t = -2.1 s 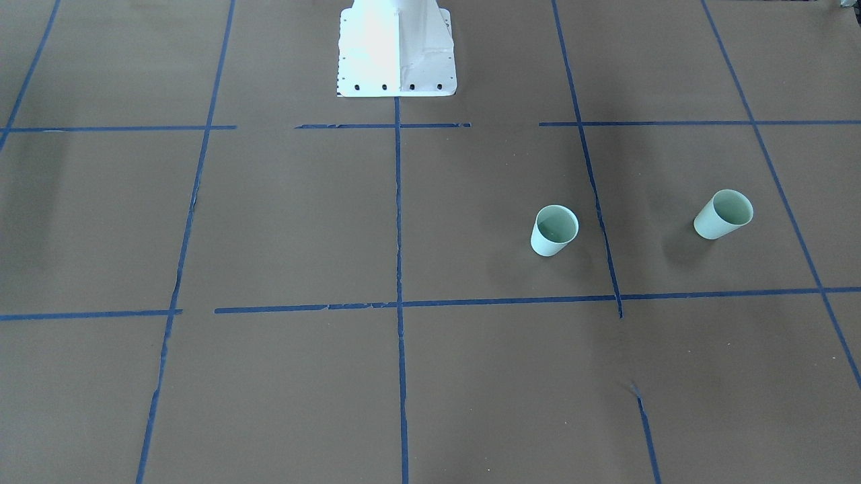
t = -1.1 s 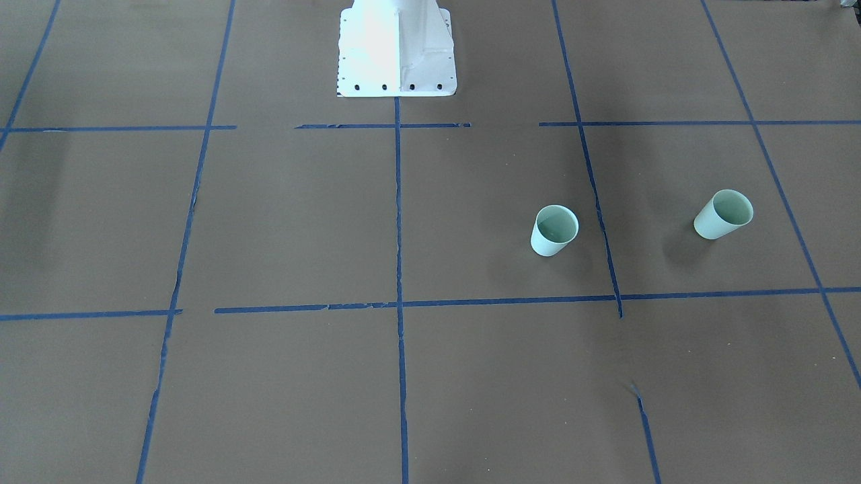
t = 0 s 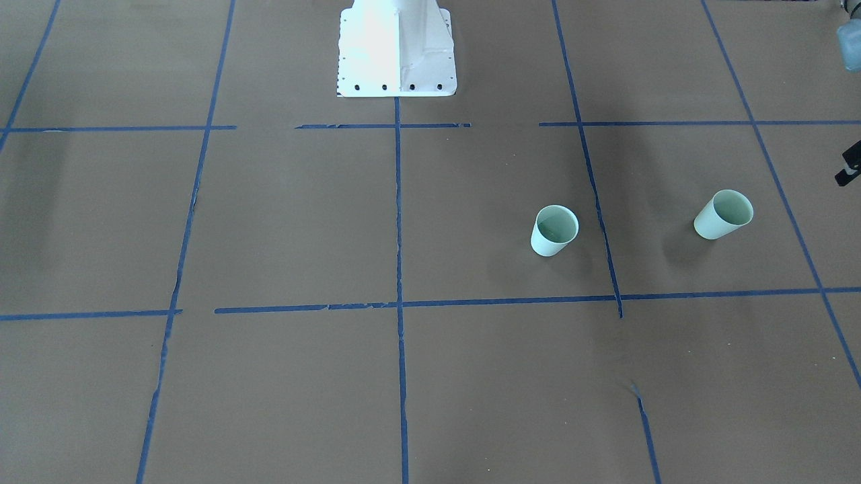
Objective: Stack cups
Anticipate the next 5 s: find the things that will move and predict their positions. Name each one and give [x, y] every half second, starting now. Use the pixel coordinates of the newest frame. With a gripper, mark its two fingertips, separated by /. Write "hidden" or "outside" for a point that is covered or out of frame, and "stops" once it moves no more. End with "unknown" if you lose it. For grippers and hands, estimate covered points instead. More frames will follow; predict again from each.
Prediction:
mint green cup: [722, 215] [722, 215] [722, 215] [722, 215] [722, 215] [722, 214] [682, 210] [631, 204] [590, 201] [570, 205] [562, 212]
robot's left gripper: outside/[839, 182] [808, 191]/[765, 191] [784, 196]/[742, 196] [775, 202]/[733, 202] [772, 207]/[732, 206] [751, 210]/[738, 210] [731, 197]/[730, 197] [685, 192]/[685, 192] [594, 191]/[593, 191] [577, 191]/[576, 191] [582, 195]/[581, 196]

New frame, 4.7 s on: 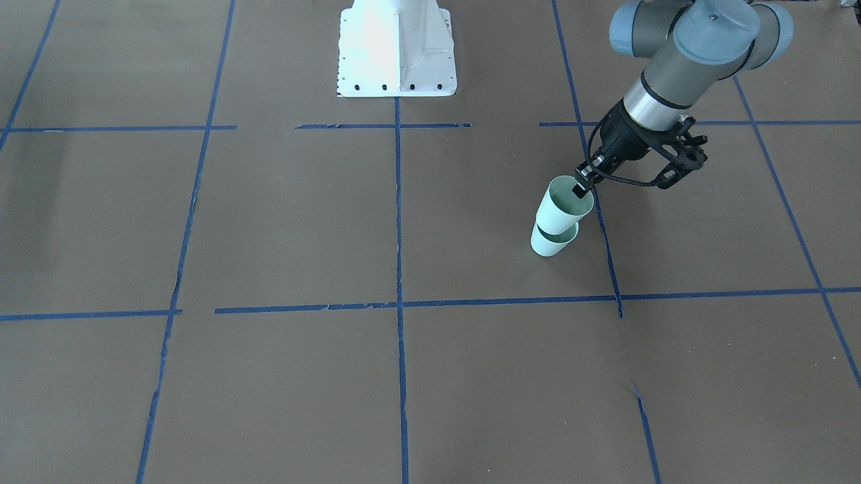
mint green cup: [564, 206] [561, 215] [558, 225] stops
robot's left gripper: [578, 193]/[577, 193] [583, 196]/[582, 197] [588, 198]/[584, 201] [612, 182]/[578, 202] [721, 185]/[677, 194] outside/[831, 160] outside outside outside outside outside

